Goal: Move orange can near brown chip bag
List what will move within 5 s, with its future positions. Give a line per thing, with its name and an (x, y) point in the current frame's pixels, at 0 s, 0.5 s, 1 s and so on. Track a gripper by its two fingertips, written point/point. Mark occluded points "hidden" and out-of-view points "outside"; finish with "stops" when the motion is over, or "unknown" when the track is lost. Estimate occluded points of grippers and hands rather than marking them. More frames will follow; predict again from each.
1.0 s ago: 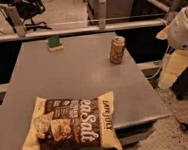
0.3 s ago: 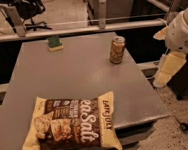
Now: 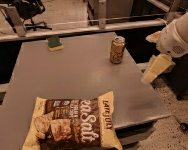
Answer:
orange soda can: (117, 50) (117, 50) (117, 50) (117, 50) (117, 50) (116, 49) (115, 47) (104, 54) (90, 65) (79, 73) (70, 78)
robot gripper: (144, 82)/(146, 38) (130, 73)/(136, 36) (117, 64)/(126, 33) (113, 59)/(121, 34) (109, 55)/(115, 36) (106, 50)/(111, 37) (105, 46)/(109, 35) (95, 53)/(98, 42) (81, 63)/(83, 52) (70, 72)/(70, 60) (61, 79)/(60, 66)

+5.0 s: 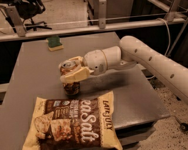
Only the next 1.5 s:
orange soda can: (70, 78) (71, 80) (71, 82) (71, 83)
robot gripper: (61, 79)/(60, 66) (68, 85)/(61, 62) (75, 91)/(63, 58) (80, 95)/(64, 55)

